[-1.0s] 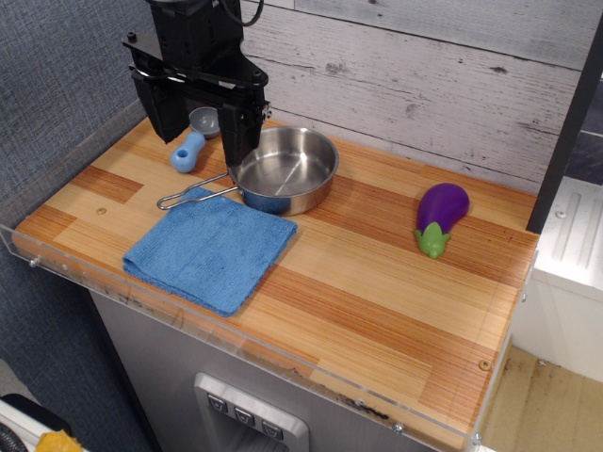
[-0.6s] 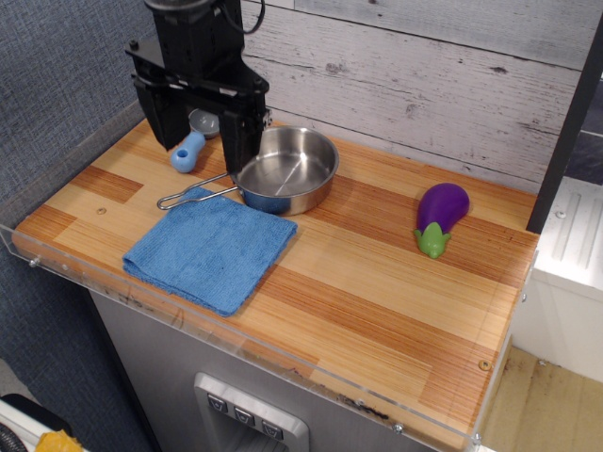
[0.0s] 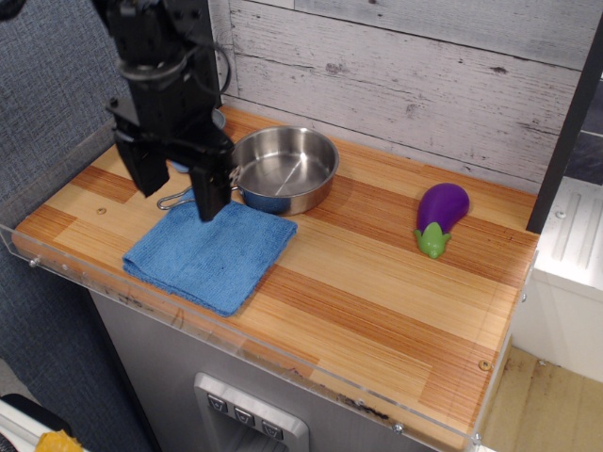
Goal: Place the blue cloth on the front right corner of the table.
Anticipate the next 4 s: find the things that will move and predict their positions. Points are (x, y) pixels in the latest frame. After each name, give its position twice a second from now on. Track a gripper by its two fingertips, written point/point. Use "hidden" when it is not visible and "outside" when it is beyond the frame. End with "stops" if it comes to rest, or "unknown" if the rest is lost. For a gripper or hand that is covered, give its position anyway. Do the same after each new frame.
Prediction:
blue cloth: (211, 250) (211, 250) (211, 250) (227, 258) (300, 293) (372, 329) (396, 342) (401, 345) (401, 345)
black robot gripper: (150, 195)/(208, 220) (153, 235)/(207, 261) (166, 269)/(218, 299) (182, 275)/(234, 305) (252, 305)/(311, 340) (322, 336)/(388, 375) (314, 308)/(385, 345) (263, 245)/(338, 278) (197, 207)/(270, 238)

